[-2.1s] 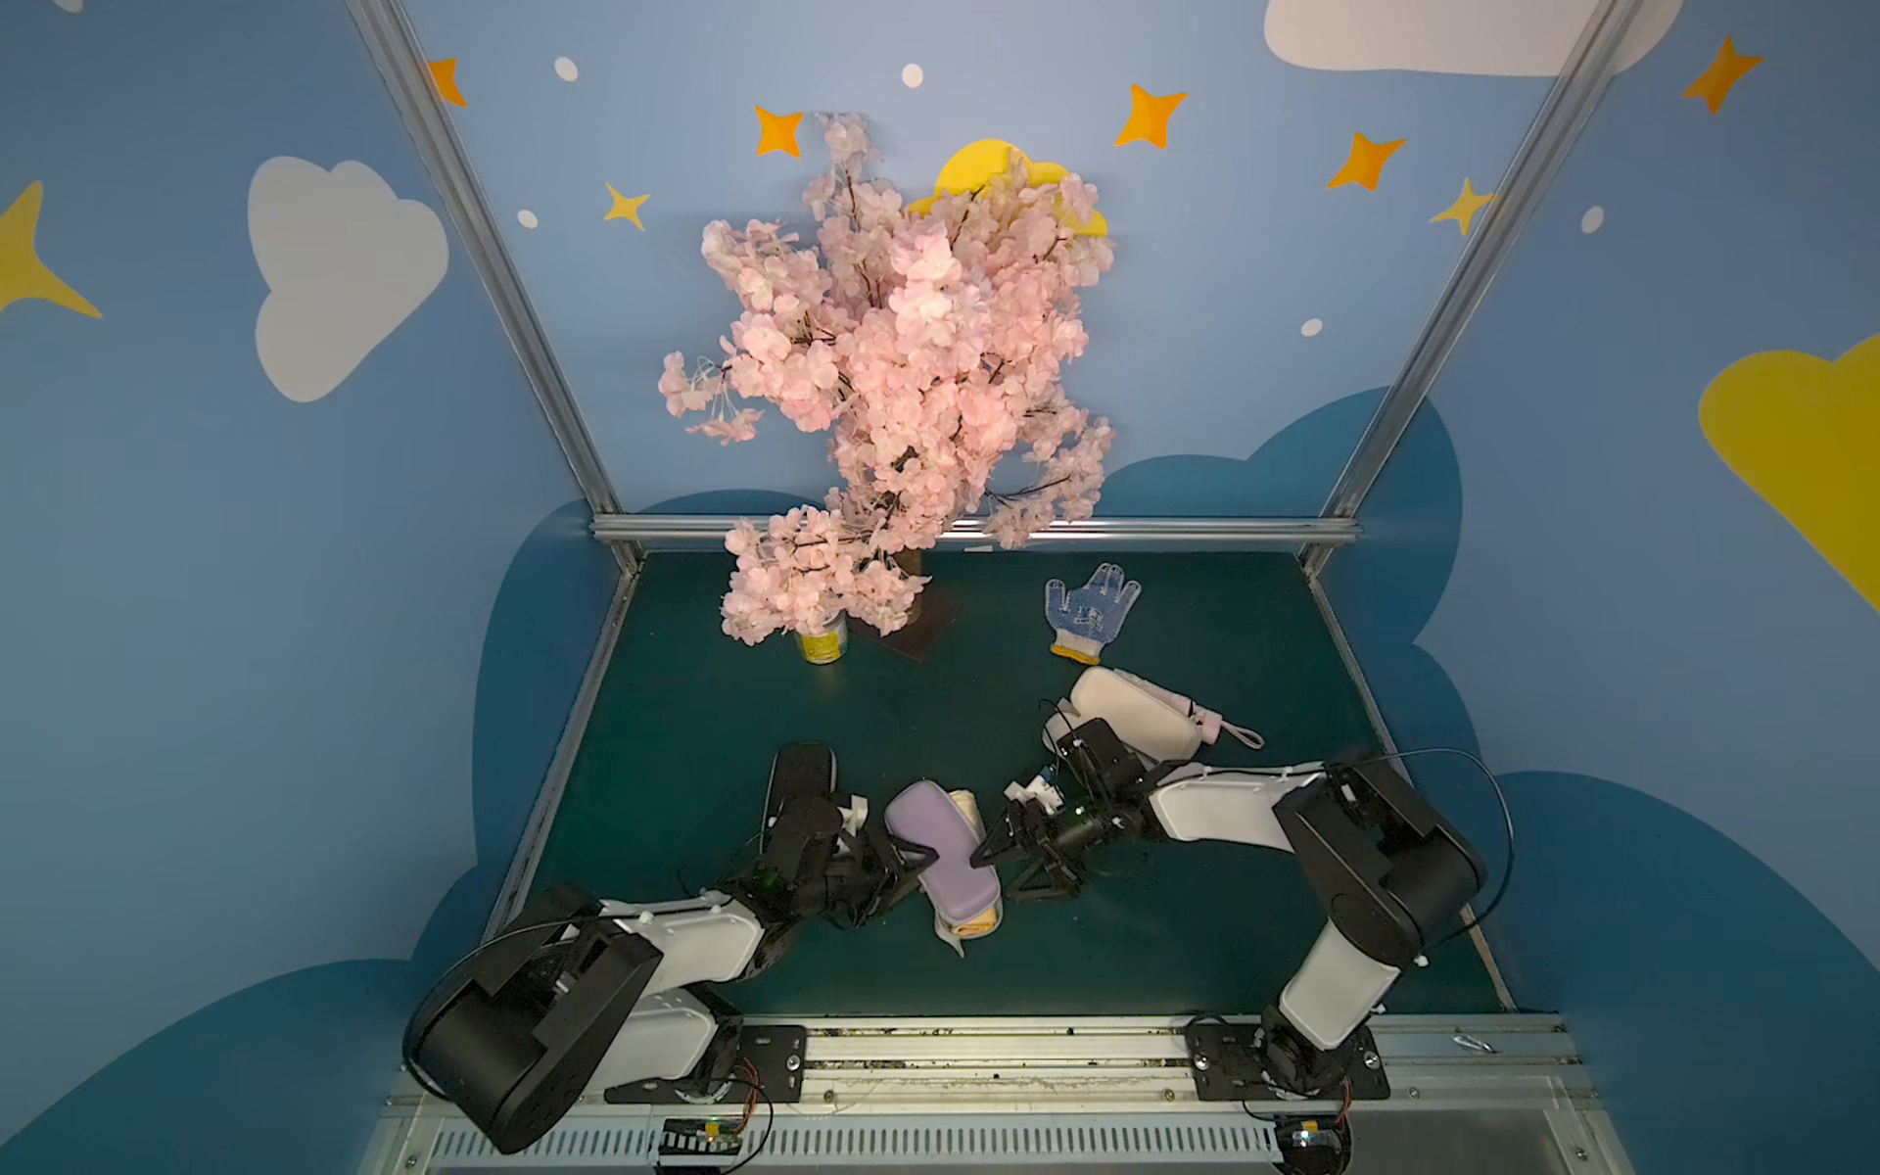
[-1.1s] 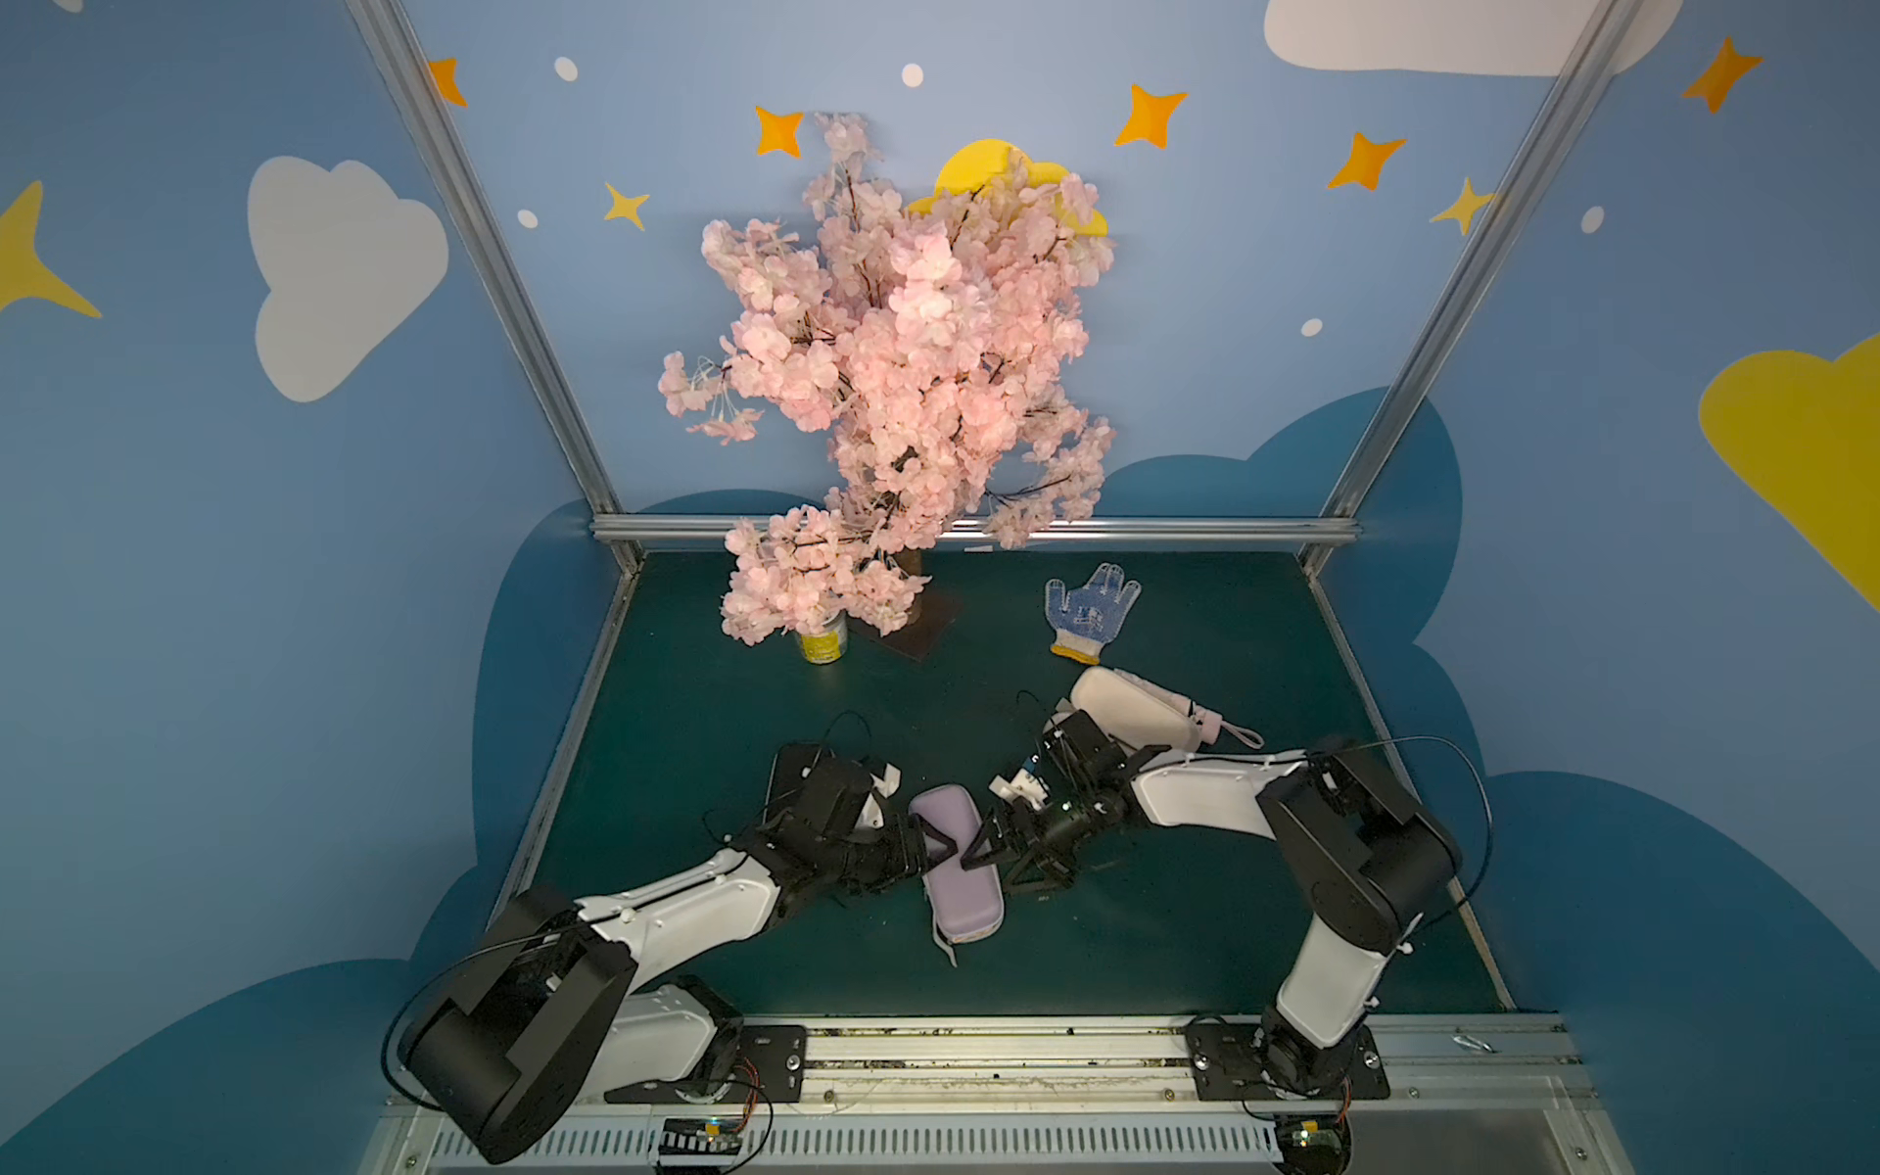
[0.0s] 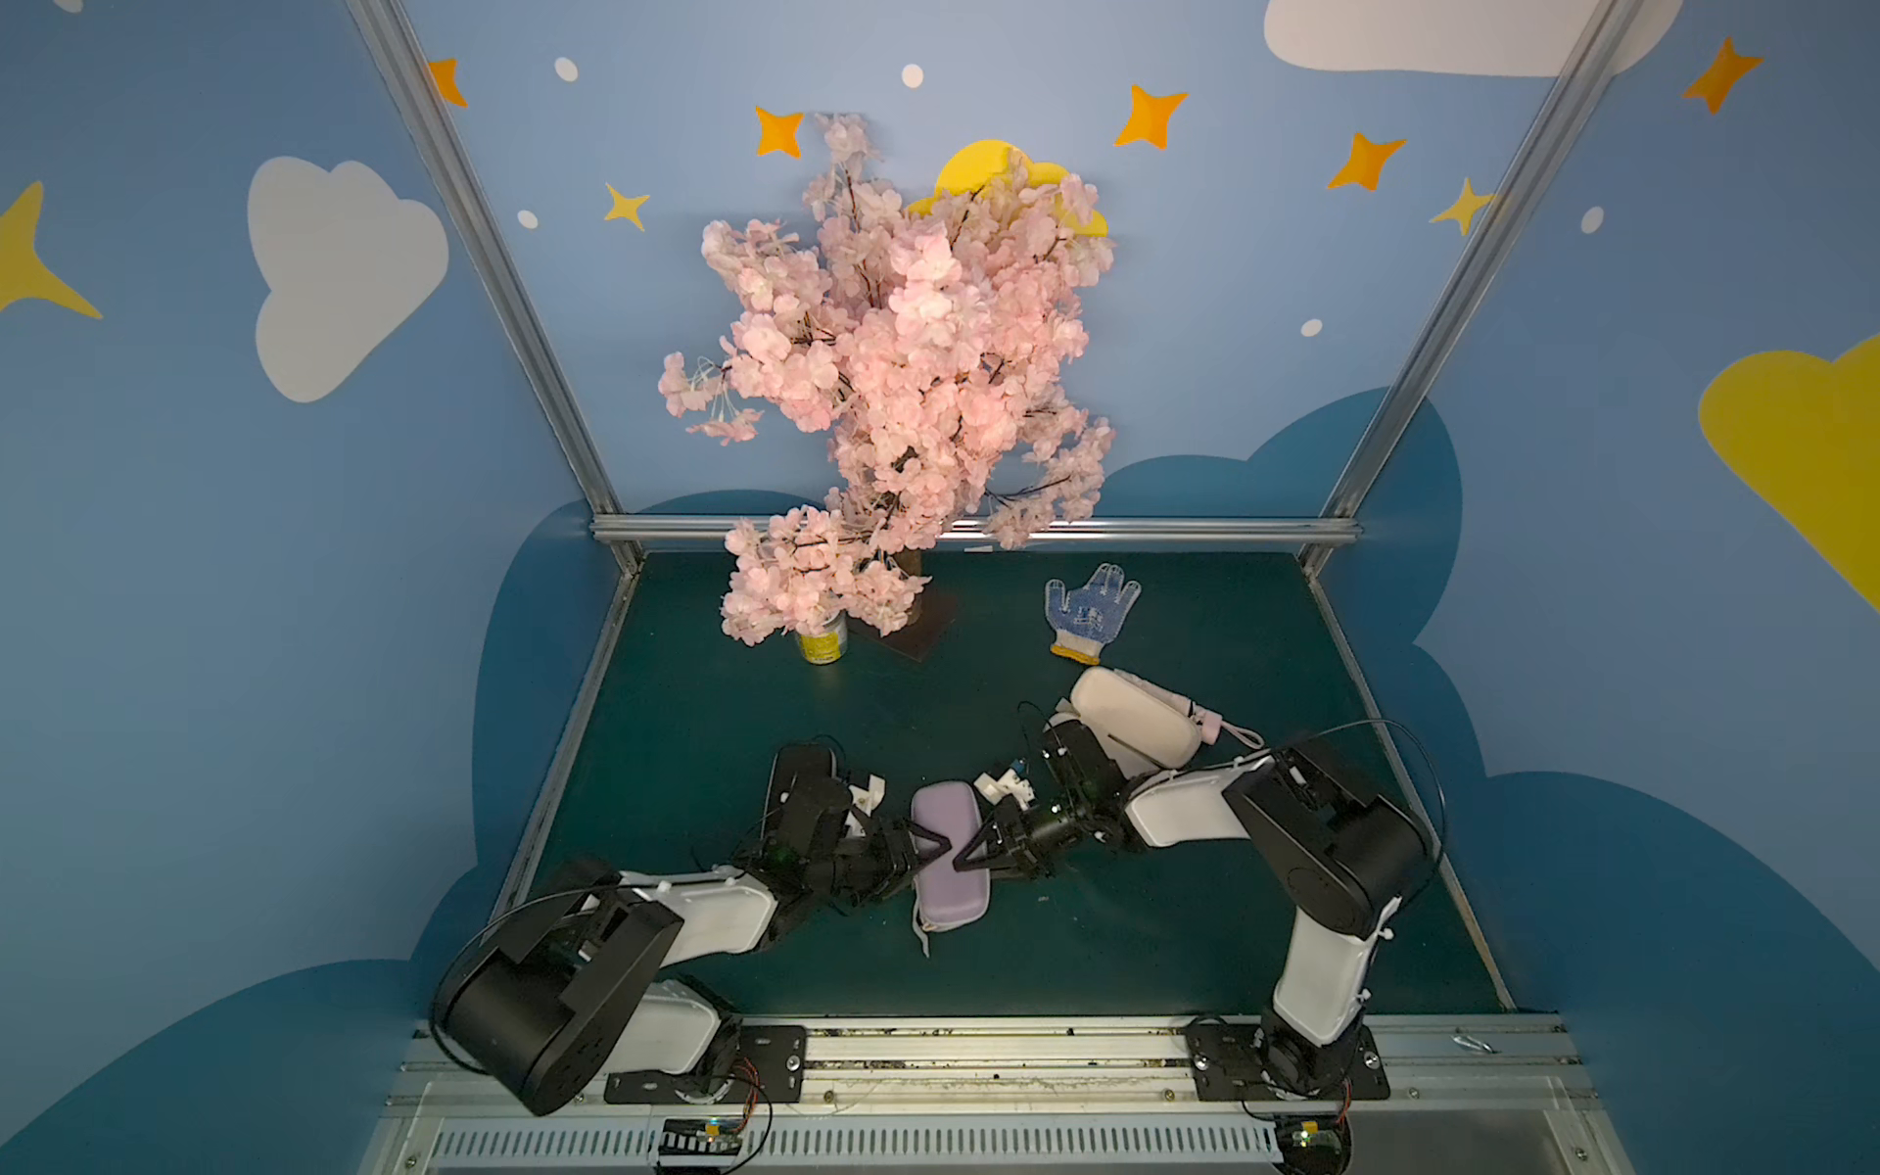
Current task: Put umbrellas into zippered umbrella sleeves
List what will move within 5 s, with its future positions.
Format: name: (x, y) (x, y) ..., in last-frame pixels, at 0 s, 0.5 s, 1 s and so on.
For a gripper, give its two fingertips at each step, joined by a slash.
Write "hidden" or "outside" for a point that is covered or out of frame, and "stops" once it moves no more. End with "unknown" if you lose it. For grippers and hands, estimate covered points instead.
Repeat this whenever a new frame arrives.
lavender zippered umbrella case: (949, 858) (965, 822) (966, 810) (975, 812) (988, 829) (1002, 846) (1002, 844) (999, 820) (998, 801) (997, 785) (1003, 779)
robot's left gripper: (929, 864)/(950, 845) (916, 846)/(940, 818) (951, 801)/(965, 781) (960, 799)/(970, 786) (1006, 836)/(1018, 829) (1003, 835)/(1013, 829) (1006, 830)/(1013, 824) (975, 804)/(987, 790) (982, 807)/(1000, 800) (987, 792)/(999, 794) (968, 789)/(987, 804)
robot's right gripper: (960, 866)/(967, 873) (980, 829)/(985, 835) (979, 815)/(982, 820) (985, 808)/(994, 822) (1016, 783)/(1032, 800) (1025, 780)/(1041, 797) (1004, 777)/(1004, 785) (1005, 758)/(1005, 764) (1018, 715)/(1018, 720) (1027, 712)/(1027, 717) (1090, 698)/(1109, 721)

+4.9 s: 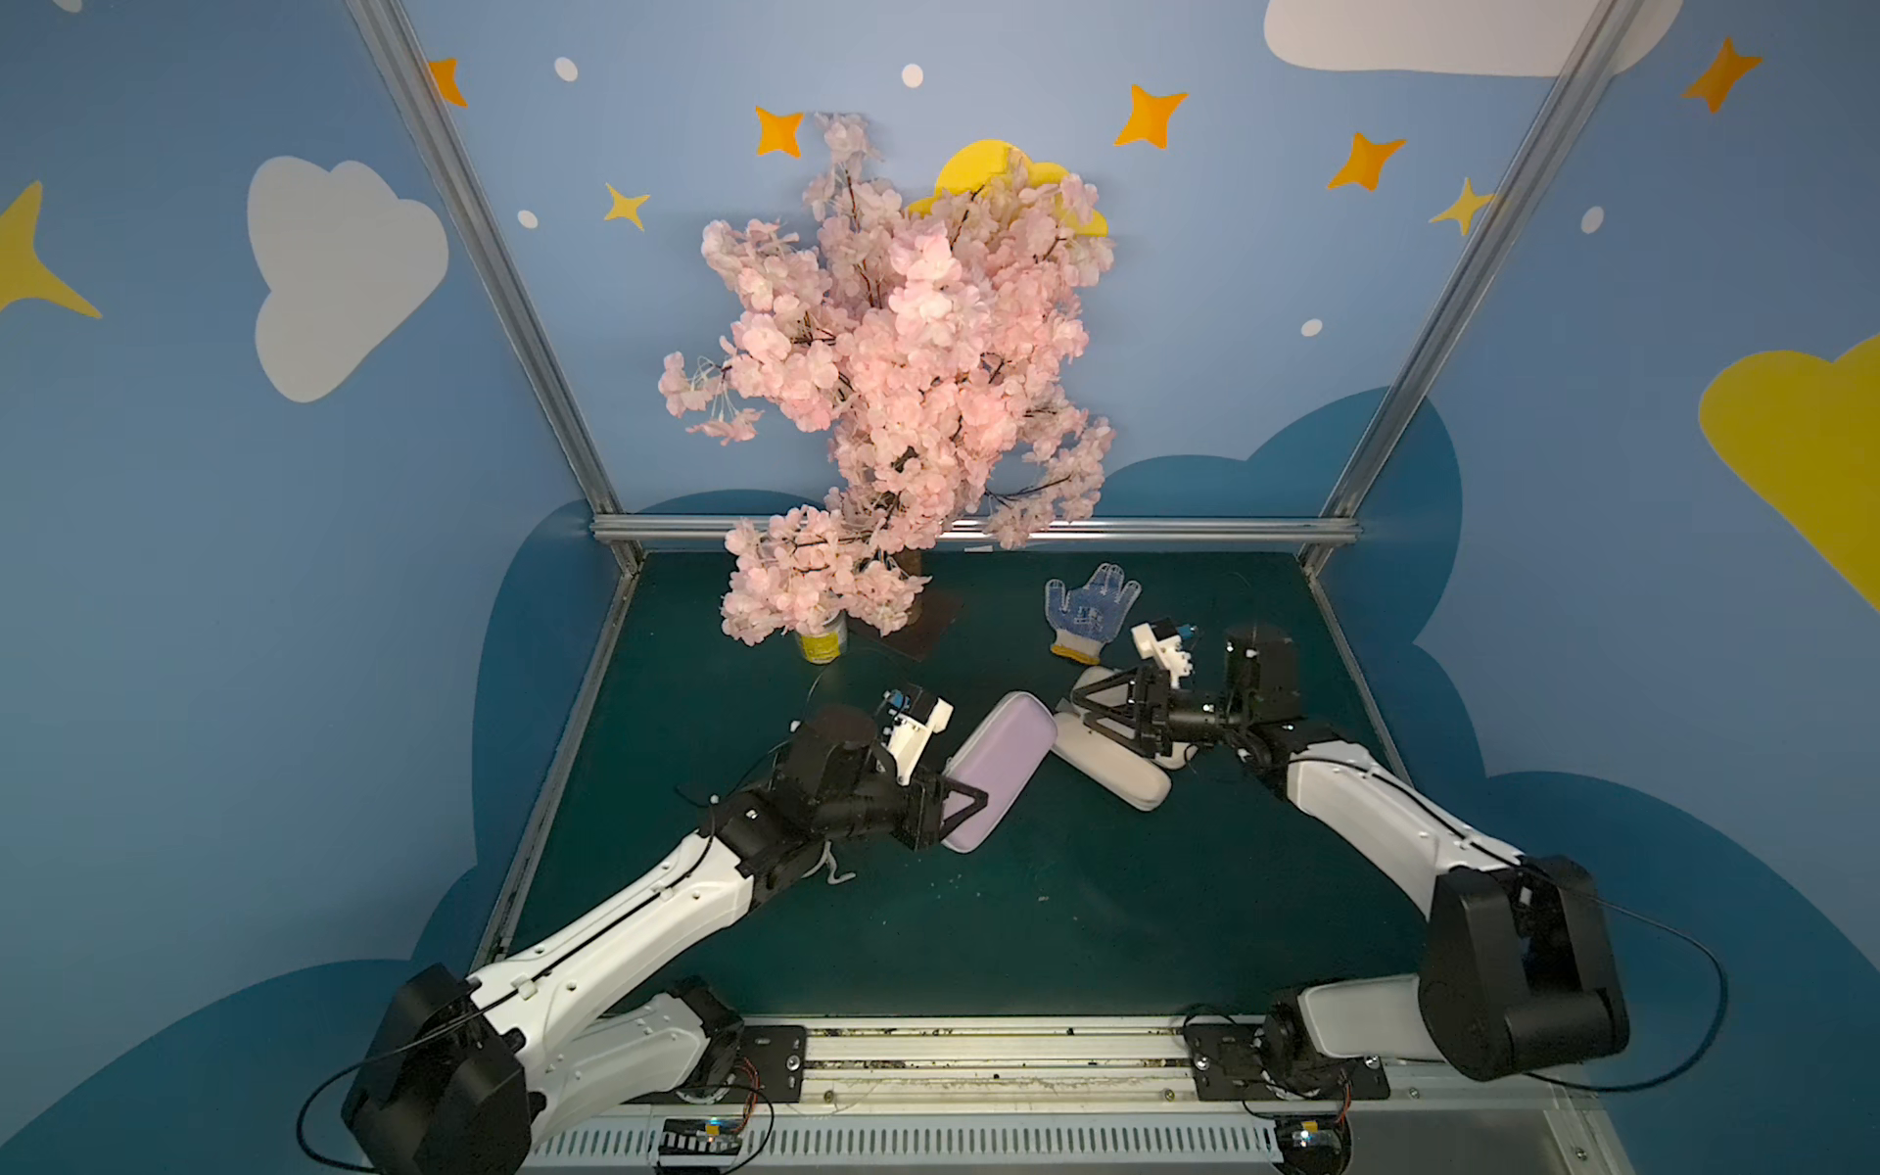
lavender zippered umbrella case: (996, 773) (1034, 806) (1037, 814) (1049, 764) (1061, 726) (1054, 714) (1042, 712) (1031, 718) (1026, 735) (1034, 751) (1043, 761)
robot's left gripper: (965, 785)/(983, 795) (976, 799)/(987, 826) (1004, 798)/(1005, 824) (1019, 758)/(1016, 775) (1033, 724)/(1029, 737) (1026, 715)/(1023, 728) (1020, 716)/(1017, 729) (1009, 723)/(1007, 736) (1000, 738)/(999, 754) (1011, 749)/(1010, 766) (1016, 756)/(1016, 774)
robot's right gripper: (1073, 698)/(1083, 719) (1076, 776)/(1102, 774) (1079, 765)/(1121, 766) (1067, 798)/(1102, 801) (1070, 776)/(1101, 796) (1048, 764)/(1072, 775) (1045, 766)/(1065, 770) (1033, 769)/(1053, 769) (1007, 786)/(1022, 784) (1035, 786)/(1037, 786) (1049, 795)/(1050, 794)

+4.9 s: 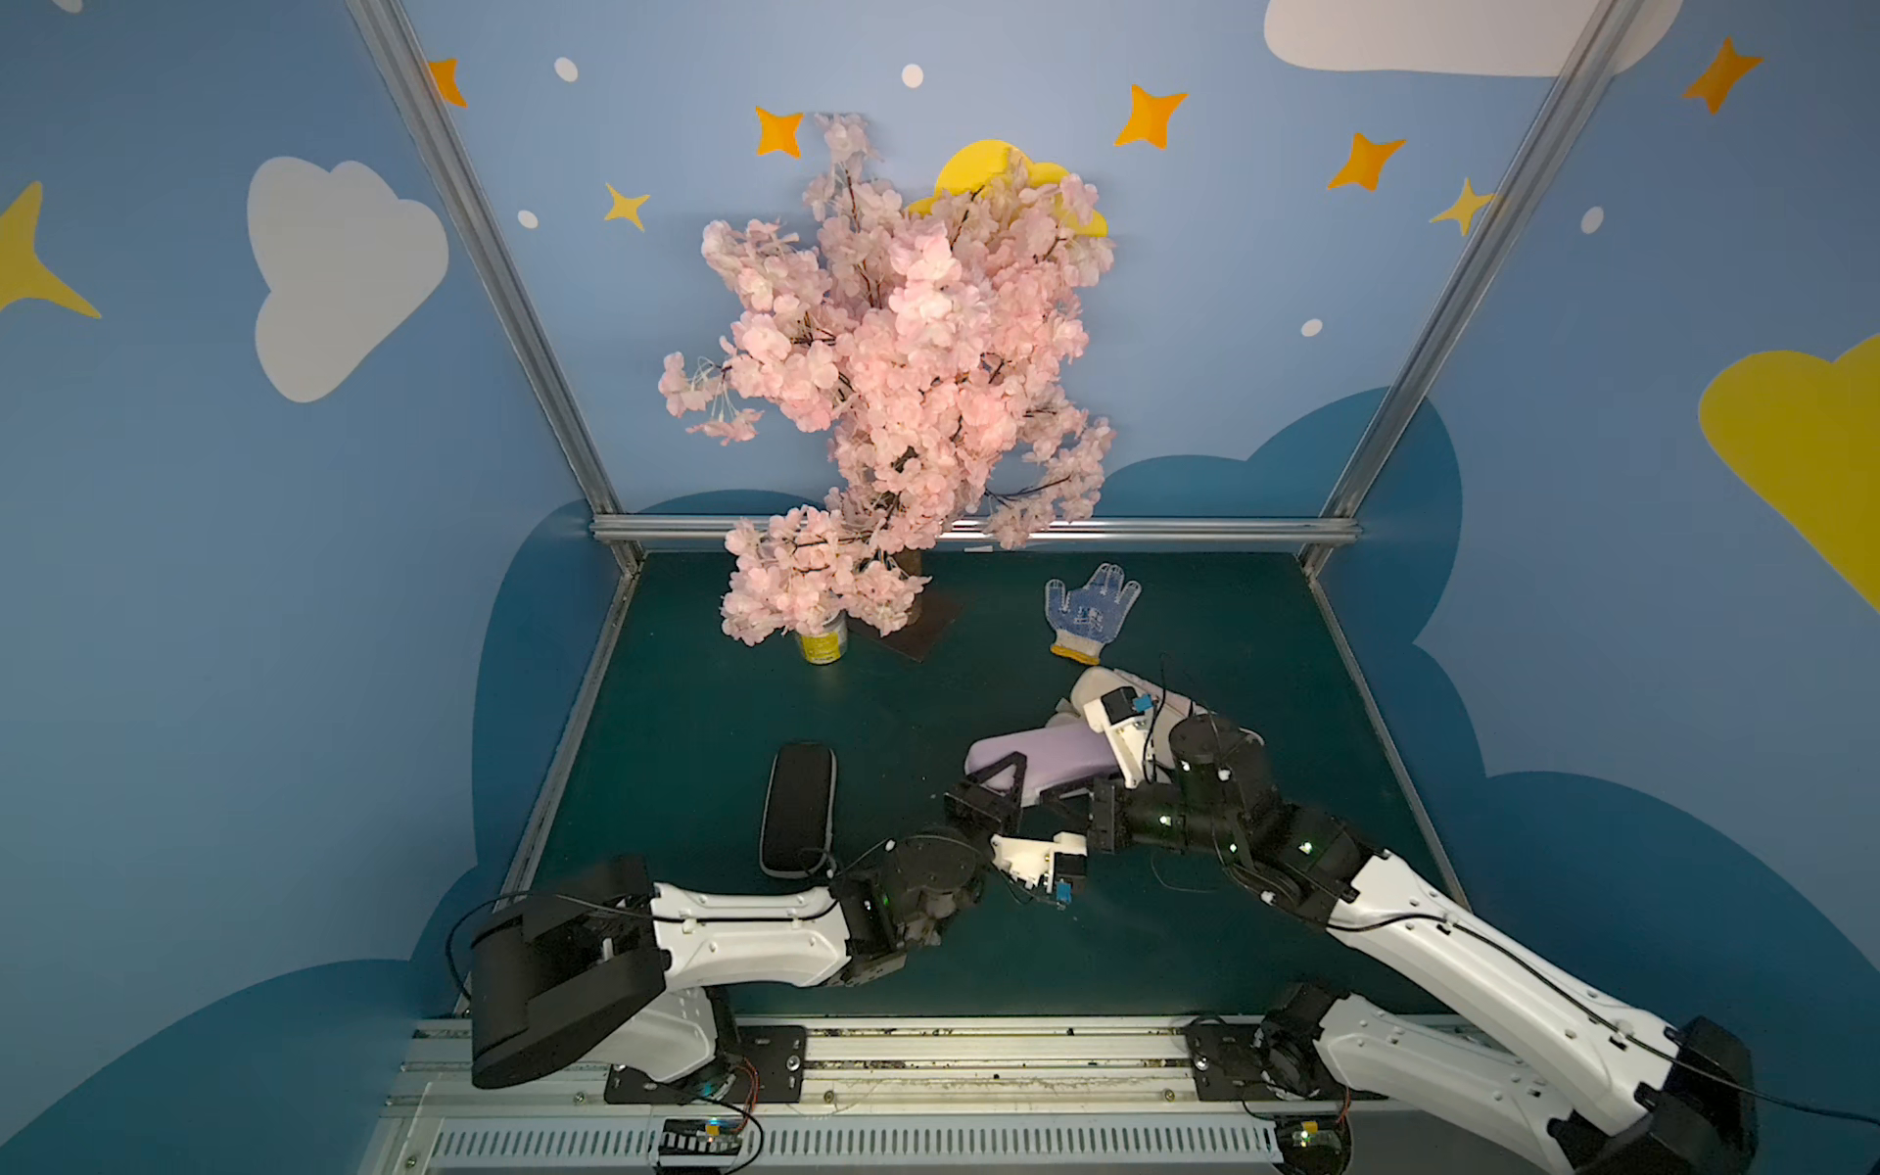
lavender zippered umbrella case: (1046, 761) (1032, 761) (1019, 761) (1021, 771) (1032, 783) (1042, 767) (1059, 741) (1054, 737) (1041, 738) (1003, 751) (980, 761)
robot's left gripper: (1018, 753)/(1018, 771) (980, 755)/(984, 775) (979, 758)/(984, 779) (986, 768)/(988, 788) (998, 770)/(998, 790) (1009, 760)/(1011, 780) (899, 684)/(970, 716) (981, 776)/(1009, 733) (1020, 745)/(1023, 729) (969, 768)/(972, 750) (947, 777)/(952, 757)
robot's right gripper: (1049, 792)/(1050, 791) (1094, 777)/(1094, 777) (1102, 775)/(1102, 775) (1094, 748)/(1113, 781) (1069, 759)/(1086, 802) (1058, 751)/(1063, 770) (1082, 727)/(1085, 745) (1066, 724)/(1069, 740) (1058, 719)/(1060, 736) (1088, 757)/(1104, 784) (994, 794)/(1023, 795)

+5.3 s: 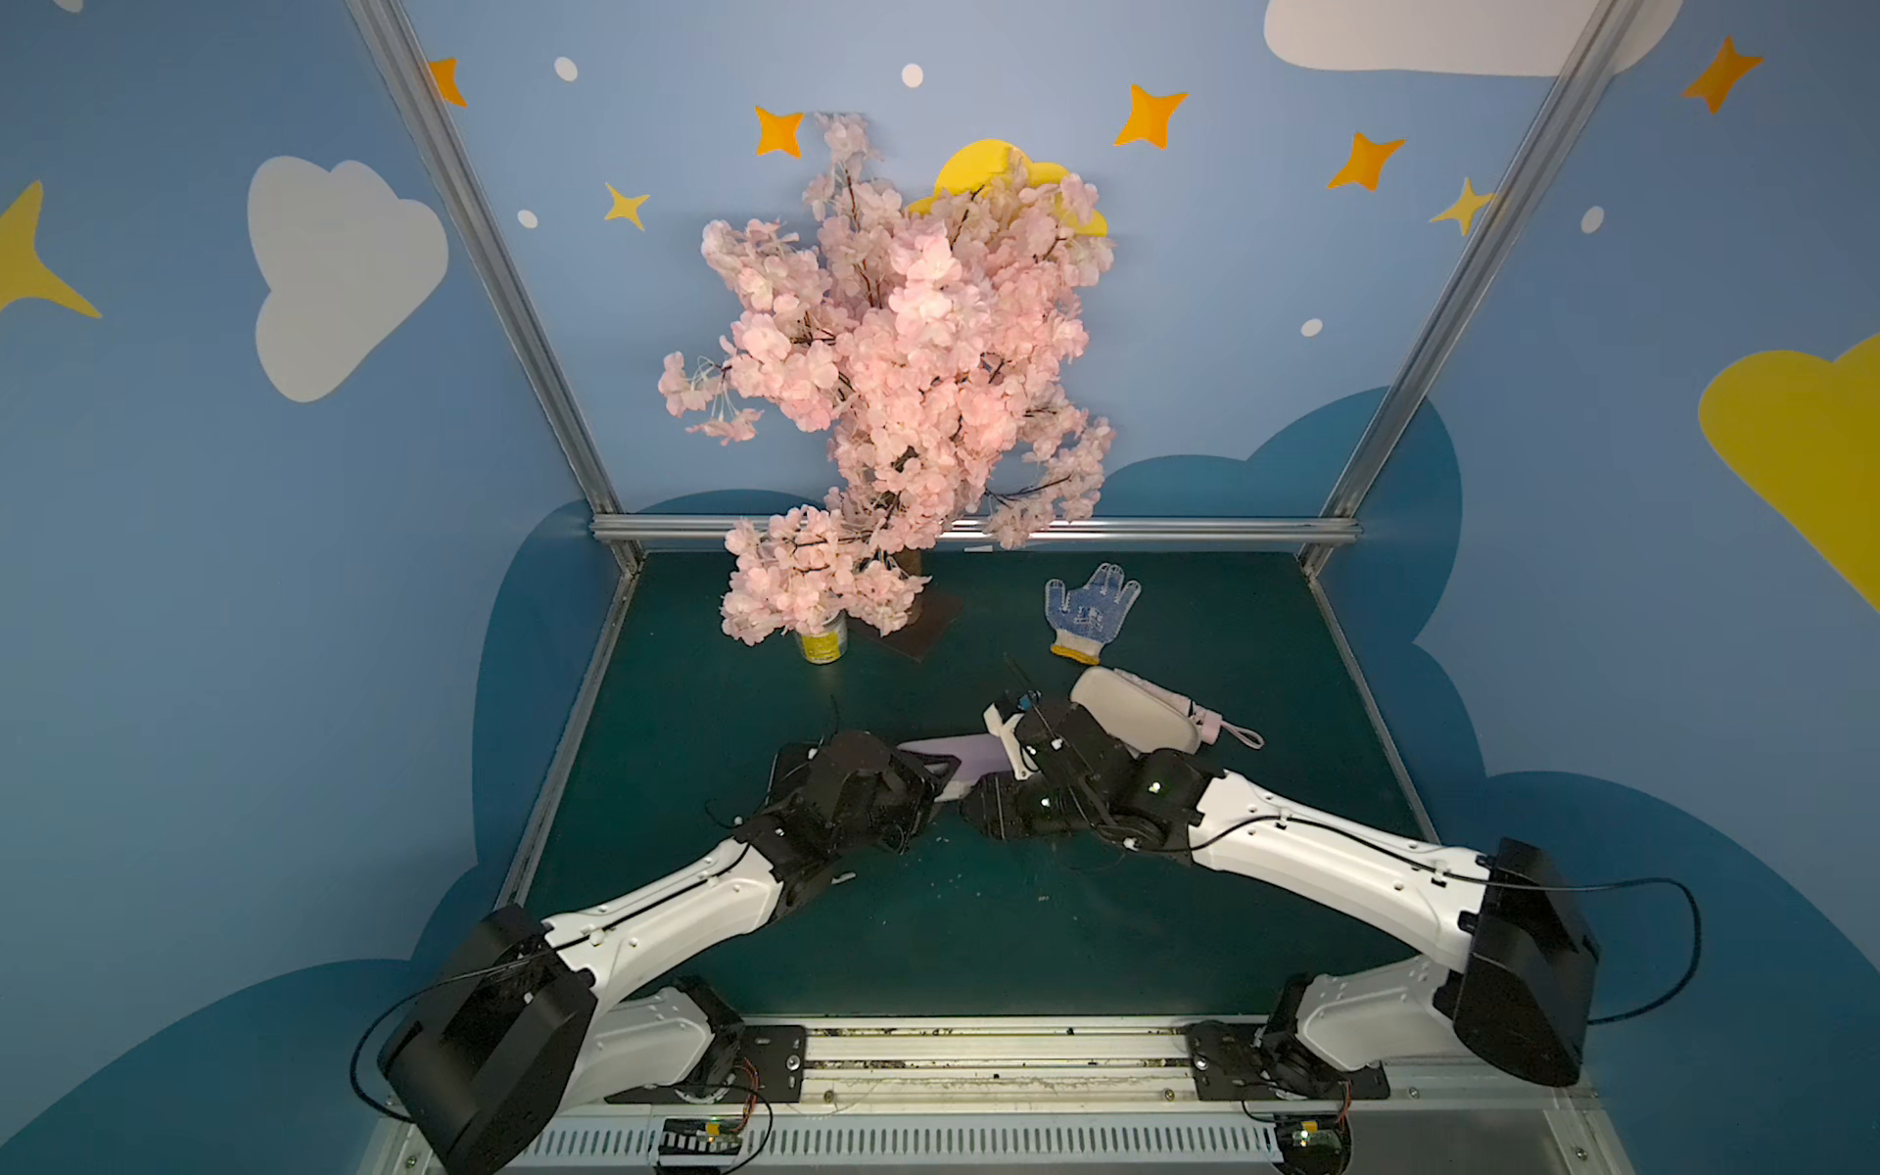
lavender zippered umbrella case: (967, 767) (961, 767) (955, 767) (949, 767) (959, 761) (970, 756) (978, 752) (979, 752) (1002, 779) (1021, 803) (1019, 789)
robot's left gripper: (948, 781)/(955, 762) (949, 783)/(955, 764) (944, 783)/(950, 764) (933, 780)/(939, 761) (939, 780)/(946, 762) (936, 775)/(943, 757) (952, 755)/(960, 740) (946, 752)/(951, 741) (983, 786)/(989, 781) stops
robot's right gripper: (964, 806)/(988, 803) (954, 799)/(970, 796) (957, 795)/(963, 794) (991, 795)/(991, 795) (1003, 801)/(1003, 801) (1048, 791)/(1048, 791) (1058, 767)/(1058, 767) (1070, 799)/(1094, 790) (1056, 760)/(1076, 770) (1036, 771)/(1047, 786) (1022, 774)/(1029, 790)

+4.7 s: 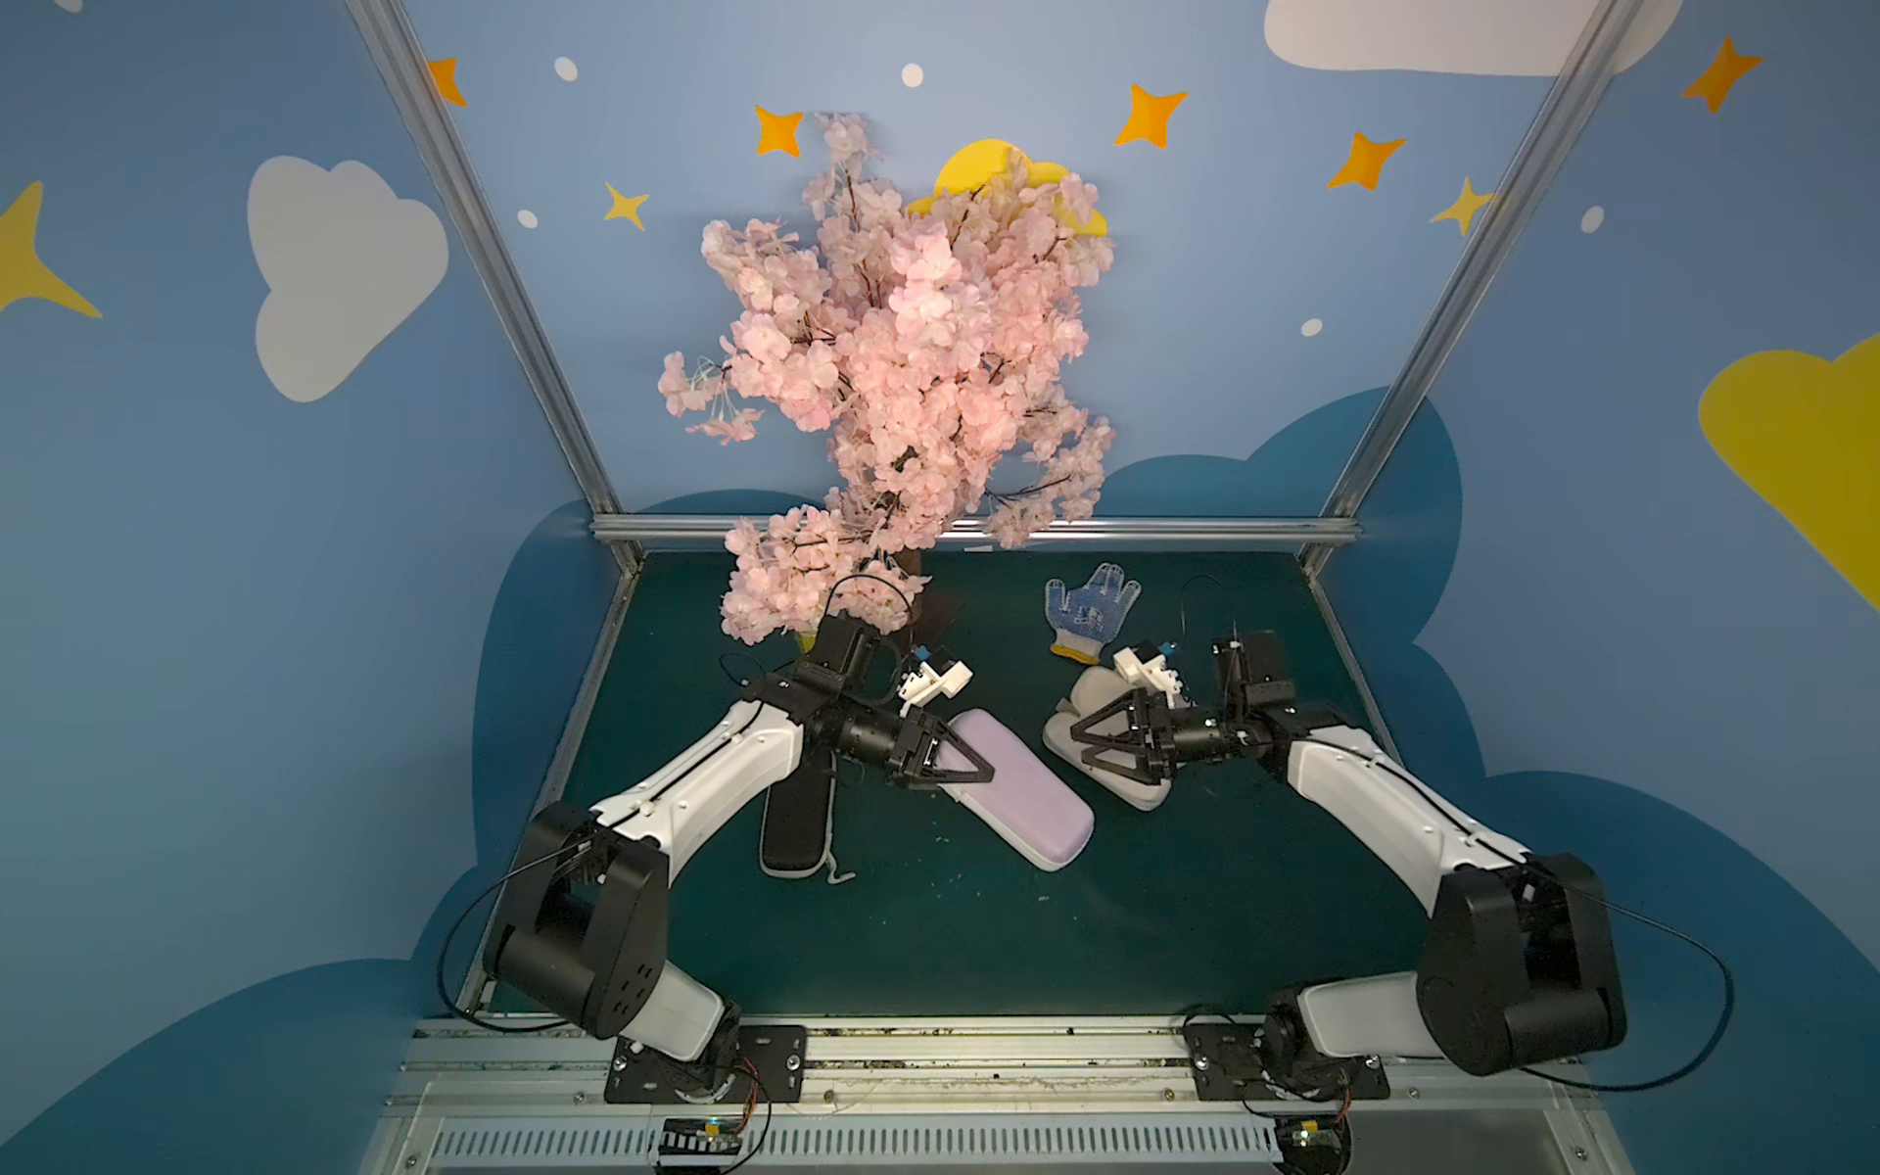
lavender zippered umbrella case: (1014, 787) (1022, 790) (1020, 757) (993, 720) (977, 713) (965, 709) (969, 713) (969, 721) (969, 740) (969, 754) (973, 761)
robot's left gripper: (985, 779)/(991, 775) (991, 778)/(997, 774) (947, 762)/(968, 737) (981, 751)/(999, 728) (961, 730)/(966, 717) (962, 726)/(966, 712) (967, 733)/(972, 719) (969, 741)/(974, 727) (951, 750)/(957, 736) (960, 775)/(966, 762) (964, 779)/(969, 767)
robot's right gripper: (1072, 736)/(1081, 758) (1011, 784)/(1013, 792) (1012, 750)/(1018, 758) (987, 708)/(993, 720) (1012, 694)/(1028, 720) (1008, 800)/(1029, 789) (989, 784)/(1003, 775) (998, 787)/(1003, 784) (1022, 766)/(1022, 766) (1022, 778)/(1033, 765) (1002, 835)/(1011, 807)

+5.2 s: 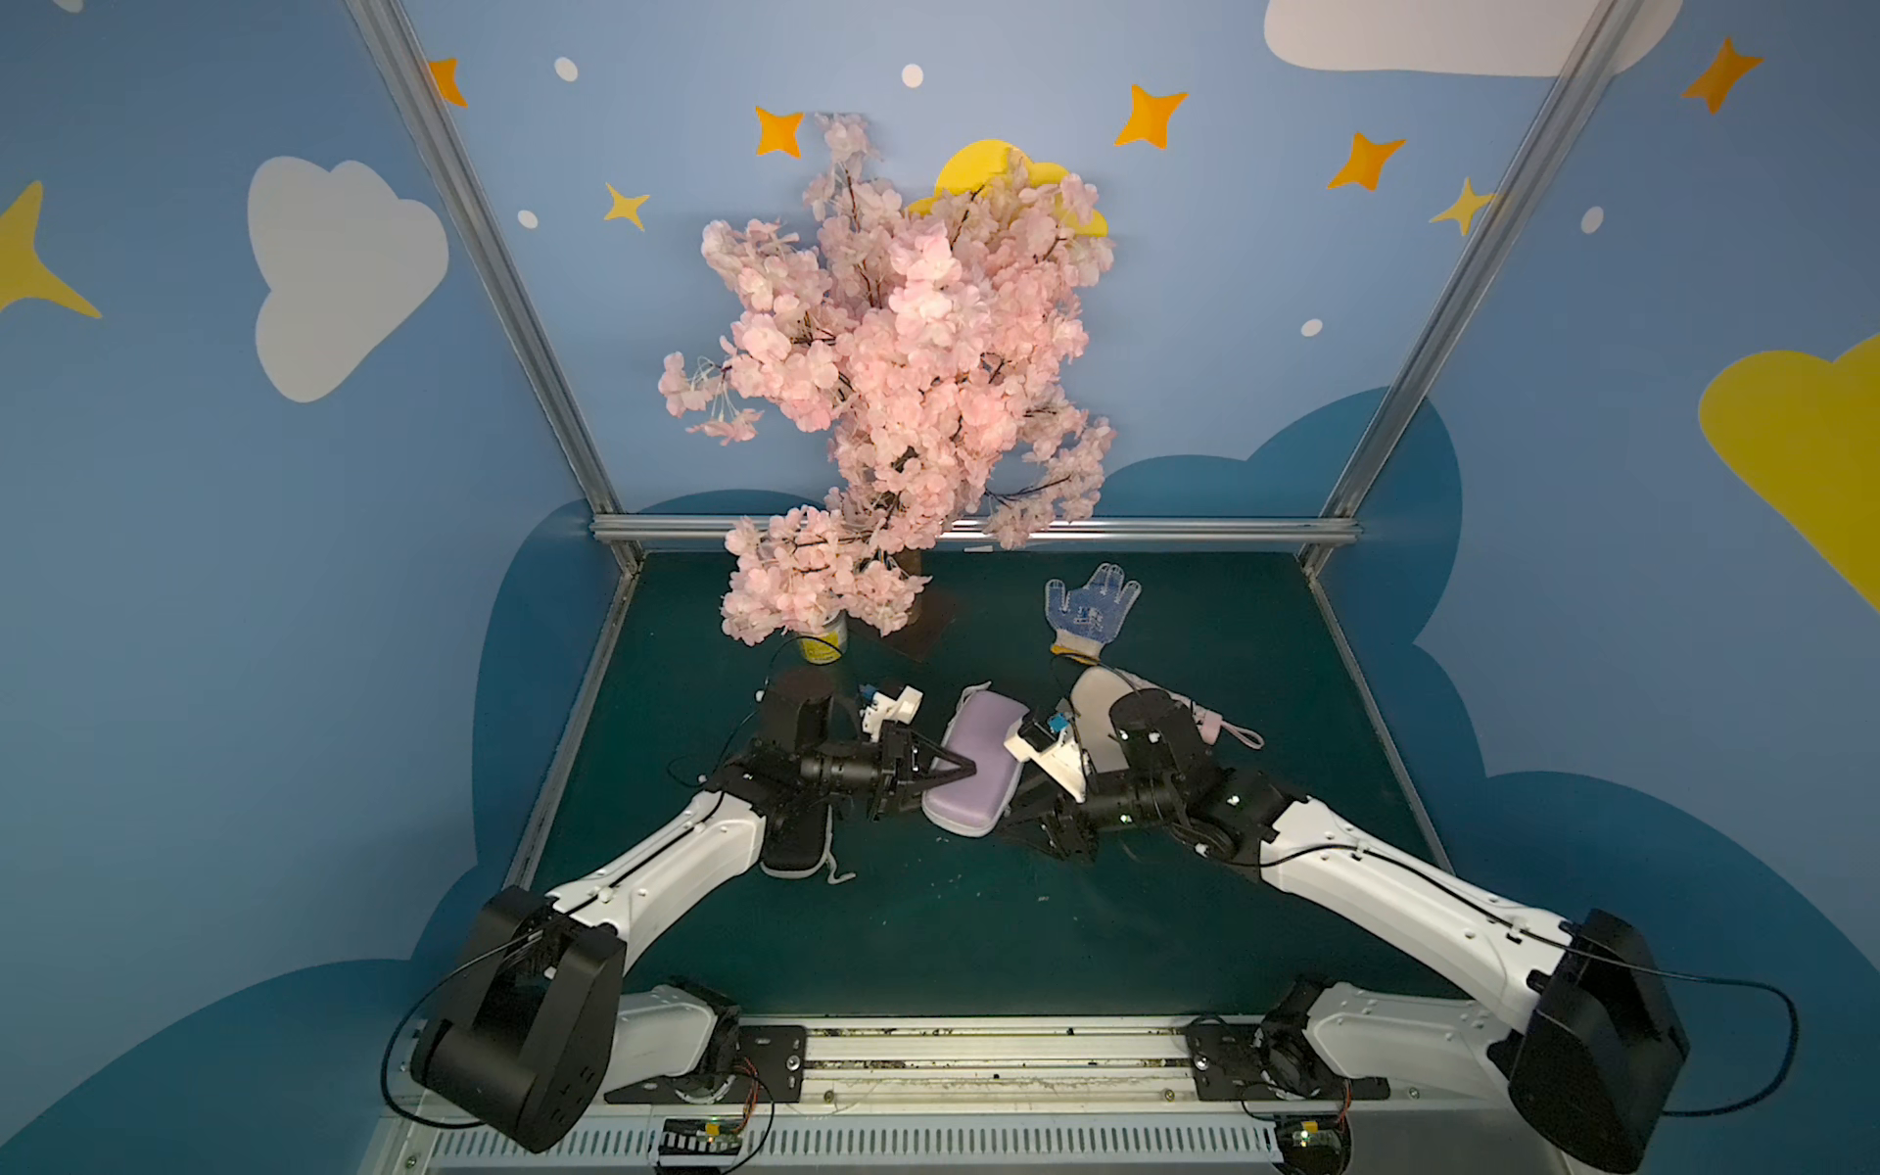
lavender zippered umbrella case: (975, 764) (978, 764) (990, 776) (1002, 792) (1018, 821) (994, 808) (1006, 803) (1016, 749) (971, 732) (957, 739) (943, 749)
robot's left gripper: (967, 782)/(973, 770) (970, 783)/(976, 771) (975, 793)/(982, 782) (992, 815)/(998, 808) (1000, 844)/(1007, 839) (978, 828)/(983, 822) (988, 823)/(993, 818) (921, 779)/(949, 759) (914, 768)/(947, 740) (912, 752)/(930, 732) (901, 756)/(906, 746)
robot's right gripper: (995, 830)/(1003, 805) (997, 825)/(1000, 817) (1038, 774)/(1038, 774) (1061, 732)/(1061, 732) (1062, 728)/(1074, 702) (1062, 719)/(1086, 722) (1015, 763)/(1020, 770) (1034, 717)/(1040, 728) (993, 718)/(997, 733) (989, 727)/(991, 746) (984, 757)/(989, 787)

